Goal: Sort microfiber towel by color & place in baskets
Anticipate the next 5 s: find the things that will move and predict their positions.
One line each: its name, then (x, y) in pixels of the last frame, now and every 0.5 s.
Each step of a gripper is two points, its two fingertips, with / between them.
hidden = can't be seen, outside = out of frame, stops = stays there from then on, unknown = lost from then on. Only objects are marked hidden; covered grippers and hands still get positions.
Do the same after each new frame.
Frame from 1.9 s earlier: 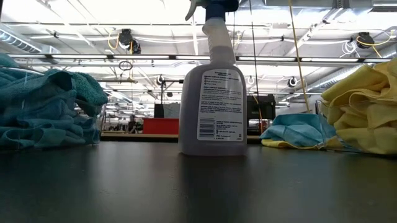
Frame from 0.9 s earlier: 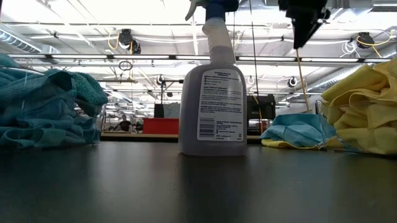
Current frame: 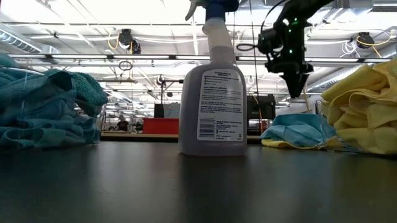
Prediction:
blue microfiber towel: (298, 130) (298, 130) (298, 130) (298, 130) (298, 127) (288, 107) (263, 45) (260, 13) (243, 14) (239, 10) hidden
robot's right gripper: (294, 97)/(298, 97) (294, 109)/(299, 109) (297, 118)/(301, 117) (297, 119)/(298, 119) (302, 112)/(302, 112) (284, 66)/(284, 66) outside outside outside outside outside

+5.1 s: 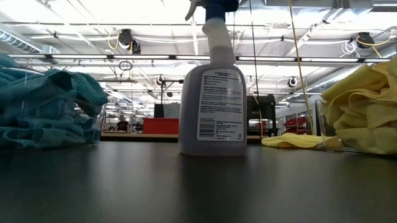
blue microfiber towel: hidden hidden hidden (50, 6) (39, 34) (35, 57) (36, 72) (36, 80) (34, 73) (33, 65) (34, 64)
robot's left gripper: outside outside outside outside (65, 31)/(65, 31) (52, 74)/(51, 74) (48, 105)/(47, 105) (46, 118)/(37, 117) (43, 99)/(30, 95) (68, 63)/(58, 56) (69, 51)/(61, 41)

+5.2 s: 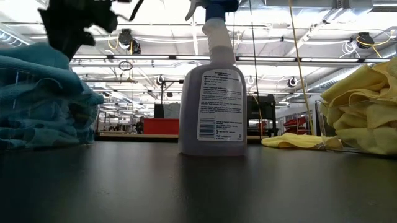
yellow microfiber towel: (301, 141) (301, 141) (301, 141) (301, 141) (301, 141) (301, 141) (301, 141) (301, 141) (300, 142) (300, 141) (287, 121)
robot's left gripper: (64, 61)/(56, 53) (46, 96)/(40, 95) (42, 99)/(37, 98) (71, 57)/(69, 50) (128, 6)/outside outside outside outside outside outside outside
robot's right gripper: outside outside outside outside outside (292, 67)/(285, 72) (288, 114)/(291, 114) (287, 128)/(293, 128) (287, 146)/(295, 146) (288, 148)/(290, 148) (280, 113)/(280, 113)

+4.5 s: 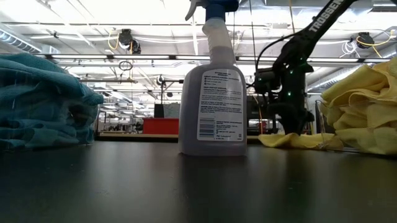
yellow microfiber towel: (300, 141) (287, 121) (281, 63) (333, 25) (366, 27) (371, 40) (367, 68) (360, 74) (363, 88) (367, 96) (366, 96)
robot's right gripper: (288, 148)/(290, 148) (280, 113)/(280, 113) (277, 36)/(277, 36) outside outside outside outside (363, 79)/(363, 80) (373, 116)/(373, 117) (367, 130)/(367, 131) (364, 126)/(364, 128)

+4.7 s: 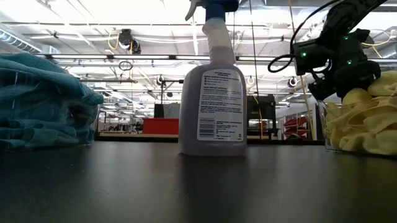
yellow microfiber towel: (367, 98) (366, 95) (364, 93) stops
robot's left gripper: outside outside outside outside outside outside outside (120, 5)/outside (113, 24)/(113, 11) (107, 46)/(107, 33) (106, 57)/(106, 45)
robot's right gripper: (369, 134)/(369, 134) (366, 111)/(367, 115) (355, 57)/(355, 67) outside/(325, 2) outside outside outside outside outside/(344, 4) (326, 17)/(321, 33) (312, 39)/(308, 54)

